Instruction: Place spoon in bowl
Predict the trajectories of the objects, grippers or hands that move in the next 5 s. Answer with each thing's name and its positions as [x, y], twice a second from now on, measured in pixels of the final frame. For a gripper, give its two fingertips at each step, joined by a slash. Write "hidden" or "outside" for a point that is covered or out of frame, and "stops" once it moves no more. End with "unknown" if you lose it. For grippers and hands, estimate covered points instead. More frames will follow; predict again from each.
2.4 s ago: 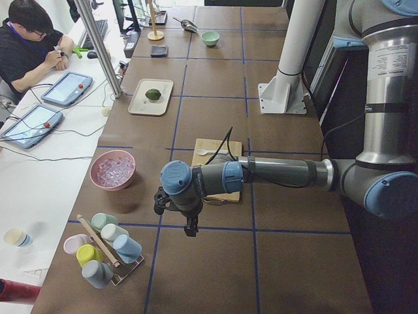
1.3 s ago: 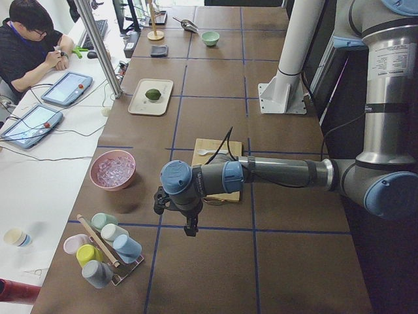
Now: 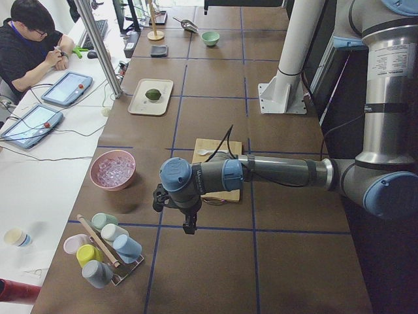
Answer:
green bowl: [210, 39] [210, 39] [210, 39] [210, 39] [210, 39] [208, 38] [206, 41] [208, 64] [210, 84] [210, 87] [210, 91]
robot's right gripper: [206, 18]/[208, 14] [209, 29]/[209, 24] [209, 35]/[210, 29] [210, 36]/[211, 32] [211, 35]/[211, 35] [208, 31]/[208, 31] [207, 41]/[207, 41] [213, 65]/[213, 65] [213, 81]/[213, 81] [212, 85]/[212, 85] [212, 86]/[213, 84]

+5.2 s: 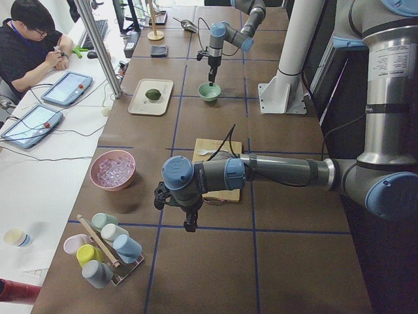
robot's left gripper: [195, 226]/[199, 202] [193, 222]/[197, 199] [189, 183]/[193, 163] [197, 156]/[198, 139] [202, 158]/[202, 142] [206, 156]/[206, 142] [207, 159]/[208, 147] [208, 159]/[209, 147] [210, 158]/[210, 146] [210, 156]/[210, 150] [210, 155]/[210, 153]
robot's right gripper: [212, 86]/[213, 83] [211, 86]/[214, 80] [208, 80]/[211, 74] [204, 62]/[206, 55] [199, 43]/[200, 36] [198, 28]/[197, 21] [199, 24]/[198, 17] stops

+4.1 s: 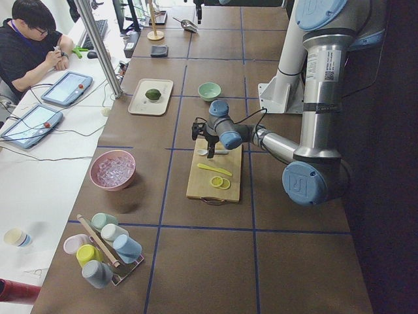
white spoon: [212, 152] [213, 150] [213, 149] [214, 130] [213, 99] [213, 87] [214, 88] [214, 89] [215, 90] hidden hidden
robot's left gripper: [210, 158]/[210, 146] [210, 156]/[210, 151] [210, 155]/[210, 152] [212, 136]/[212, 134] [212, 100]/[212, 98] [212, 89]/[212, 88] [215, 86]/[214, 85] [216, 87]/[215, 82] [216, 89]/[213, 78] [211, 91]/[209, 80] [194, 111]/[195, 99]
robot's right gripper: [199, 25]/[198, 17] [200, 25]/[198, 18] [200, 25]/[198, 18] [200, 25]/[199, 18] [200, 25]/[199, 18] [201, 25]/[200, 18] [201, 25]/[200, 18] [201, 25]/[200, 18] [201, 25]/[200, 18] [201, 24]/[200, 17] [203, 13]/[201, 7]

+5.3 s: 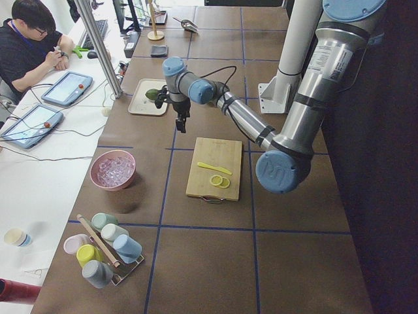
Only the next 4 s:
robot's left gripper: [184, 133]/[188, 119] [175, 177]/[182, 159] [178, 218]/[185, 196] [185, 238]/[191, 214] stops

